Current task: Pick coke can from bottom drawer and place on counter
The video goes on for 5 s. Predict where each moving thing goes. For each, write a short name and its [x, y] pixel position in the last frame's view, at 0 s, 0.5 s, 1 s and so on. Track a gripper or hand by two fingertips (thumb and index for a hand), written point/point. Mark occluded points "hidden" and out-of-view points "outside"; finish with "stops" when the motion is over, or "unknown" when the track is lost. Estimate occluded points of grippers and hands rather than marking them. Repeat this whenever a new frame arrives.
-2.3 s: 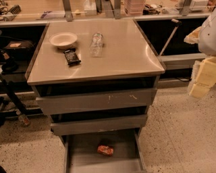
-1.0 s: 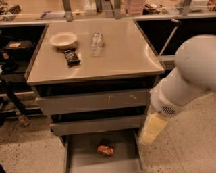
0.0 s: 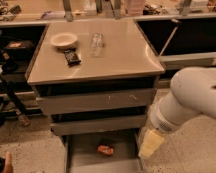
robot gripper with yellow fingers: [142, 157]/[151, 109] [135, 159]/[146, 116] [132, 160]/[144, 118] [131, 161]/[142, 123] [130, 162]/[141, 128] [130, 162]/[140, 130] [127, 162]/[138, 132] [122, 161]/[134, 134] [118, 161]/[130, 135] [114, 161]/[125, 137] [113, 161]/[124, 137]
human hand: [1, 166]/[8, 152] outside outside [1, 172]/[10, 160] outside outside outside outside outside outside outside

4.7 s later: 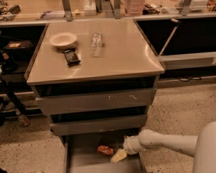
robot gripper with yellow fingers: [113, 161]/[124, 137] [112, 161]/[123, 138] [111, 163]/[122, 139] [110, 163]/[121, 139] [107, 163]/[118, 139] [102, 162]/[113, 139] [101, 163]/[112, 141] [99, 163]/[110, 142] [99, 162]/[109, 144] [100, 159]/[107, 146] [101, 158]/[106, 147]

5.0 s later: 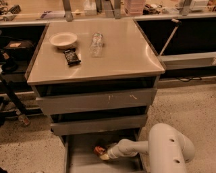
red coke can: [102, 152] [106, 150] [112, 150] [113, 149] [115, 146] [116, 145] [119, 142] [121, 139] [122, 136] [123, 132] [127, 127]
robot gripper with yellow fingers: [101, 158]/[106, 147] [105, 156]/[110, 147] [110, 156]/[116, 147] [111, 156]/[117, 147] [113, 153]/[120, 144] [114, 152]/[121, 143] [117, 150]/[124, 141] [118, 147]/[126, 138] [120, 144]/[128, 134] [121, 141]/[130, 130] [124, 136]/[133, 125]

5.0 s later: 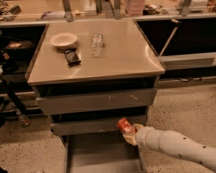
red coke can: [127, 127] [130, 122] [132, 116] [134, 109] [140, 96] [142, 93] [148, 84] [150, 78] [151, 59] [146, 53] [145, 46]
robot gripper with yellow fingers: [124, 136]/[133, 125] [126, 131]/[136, 119] [129, 126]/[139, 114] [131, 119]/[142, 107] [136, 105]/[147, 93] [138, 103]/[150, 89] [143, 95]/[156, 80] [145, 89]/[158, 74] [146, 71]/[161, 55] [142, 64]/[155, 49] [141, 56]/[154, 43]

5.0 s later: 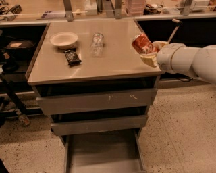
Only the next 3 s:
red coke can: [145, 46] [140, 40] [133, 40] [124, 42] [120, 44] [119, 46] [117, 48]
robot gripper with yellow fingers: [141, 56]/[154, 43] [136, 50]/[149, 36] [130, 49]/[141, 36] [122, 51]/[132, 38] [118, 52]/[129, 40] [117, 54]/[127, 41] [116, 55]/[126, 42]

